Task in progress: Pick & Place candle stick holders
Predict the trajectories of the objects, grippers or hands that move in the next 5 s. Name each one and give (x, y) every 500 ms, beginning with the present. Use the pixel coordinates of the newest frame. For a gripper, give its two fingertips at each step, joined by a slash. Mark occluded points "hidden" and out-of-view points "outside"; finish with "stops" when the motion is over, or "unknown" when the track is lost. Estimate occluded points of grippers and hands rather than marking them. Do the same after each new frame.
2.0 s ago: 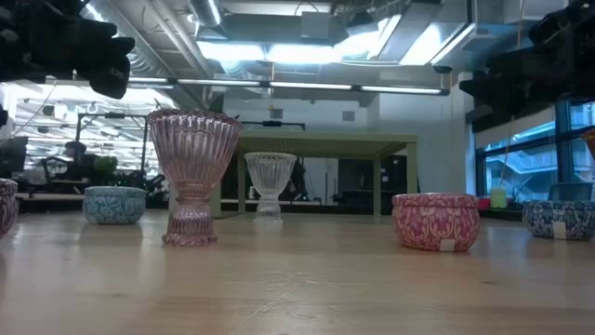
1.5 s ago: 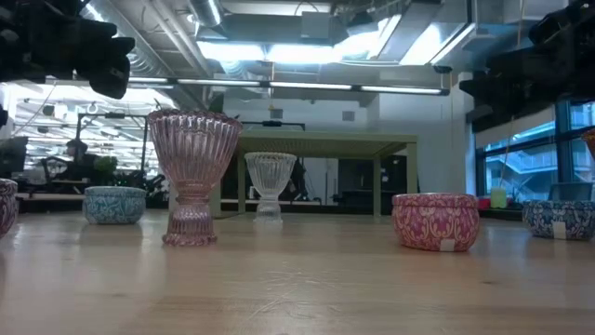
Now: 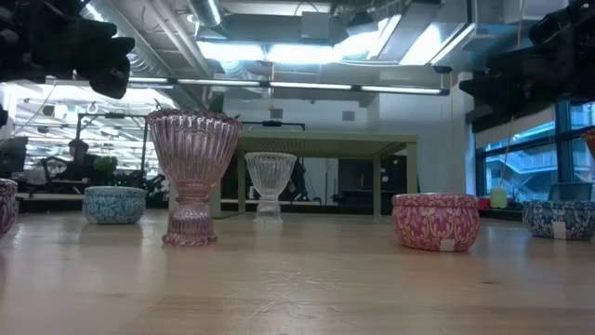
robot's left gripper: (131, 43)/(115, 32) (131, 43)/(115, 32) (131, 43)/(115, 32) (131, 43)/(115, 32) (131, 43)/(115, 32) (131, 43)/(115, 32) (131, 43)/(115, 32) (137, 44)/(123, 34) (148, 32)/(138, 20) (154, 42)/(145, 30) (166, 45)/(156, 28)
robot's right gripper: (486, 64)/(460, 86) (486, 64)/(459, 86) (486, 64)/(460, 86) (486, 64)/(460, 86) (486, 64)/(460, 86) (486, 64)/(460, 86) (486, 64)/(460, 86) (485, 51)/(460, 89) (492, 14)/(464, 51) (491, 21)/(464, 50) (494, 10)/(466, 43)

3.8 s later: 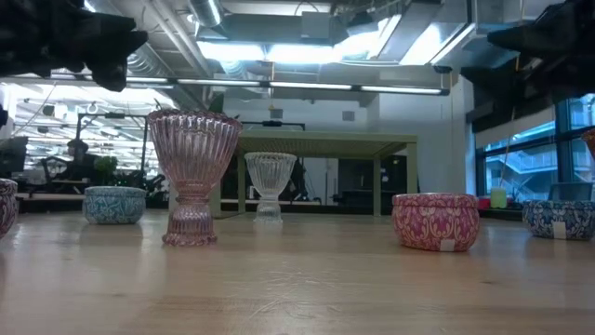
robot's left gripper: (147, 35)/(136, 25) (148, 34)/(139, 22) (162, 41)/(152, 25) (167, 48)/(158, 30) (165, 44)/(154, 24) (165, 44)/(154, 24) (171, 37)/(161, 17) (191, 31)/(183, 10) (218, 39)/(213, 20) (251, 49)/(249, 35) (269, 93)/(267, 84)
robot's right gripper: (488, 36)/(461, 69) (491, 18)/(464, 51) (493, 12)/(465, 44) (493, 12)/(465, 43) (493, 12)/(465, 44) (493, 12)/(465, 44) (493, 12)/(465, 44) (493, 11)/(465, 43) (487, 16)/(464, 47) (471, 33)/(461, 61) (489, 0)/(467, 38)

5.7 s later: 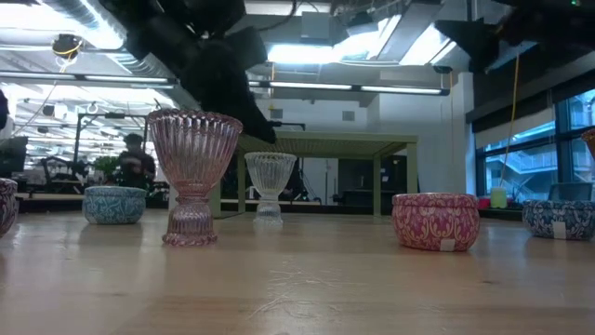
clear ribbed glass candle holder: (270, 184) (270, 184) (270, 184) (278, 182) (286, 180) (288, 152) (286, 106) (273, 91) (251, 112) (244, 117) (243, 121)
robot's left gripper: (273, 143)/(271, 138) (278, 146)/(274, 143) (266, 157)/(263, 157) (264, 183)/(261, 186) (266, 180)/(266, 181) (295, 111)/(294, 112) (293, 51)/(292, 52) (260, 86)/(260, 86) (240, 107)/(240, 107) (237, 108)/(236, 109) (235, 116)/(234, 116)
robot's right gripper: outside/(433, 25) (412, 0)/(399, 37) (386, 31)/(379, 59) stops

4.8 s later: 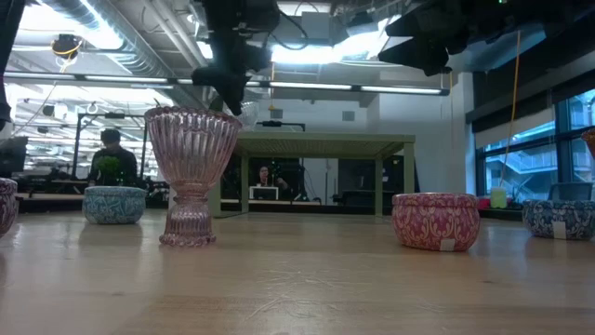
robot's left gripper: (236, 116)/(235, 116) (236, 115)/(234, 115) (236, 115)/(234, 115) (238, 109)/(236, 110) (240, 108)/(237, 110) (240, 107)/(237, 108) (243, 106)/(240, 108) (244, 102)/(237, 107) (248, 90)/(241, 95) (252, 56)/(248, 56) (212, 48)/(203, 35)

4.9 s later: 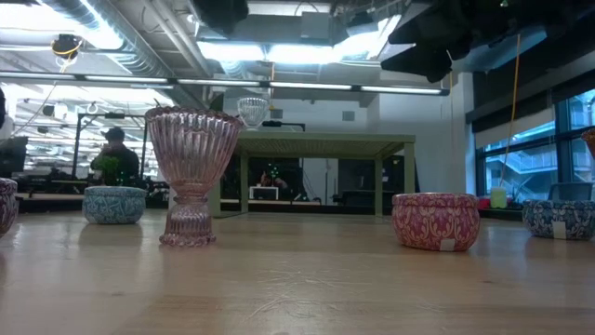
pink ribbed glass candle holder: (192, 171) (192, 171) (192, 171) (190, 171) (176, 171) (163, 166) (222, 83) (236, 80) (239, 90) (241, 97) (241, 100)
robot's left gripper: (224, 36)/(217, 23) (208, 87)/(199, 73) (208, 122)/(201, 112) (208, 132)/(202, 124) (197, 176)/(188, 174) (186, 168)/(183, 167) (227, 75)/(226, 74) (229, 82)/(231, 82) (232, 93)/(235, 92) (231, 98)/(233, 97) (233, 98)/(235, 97)

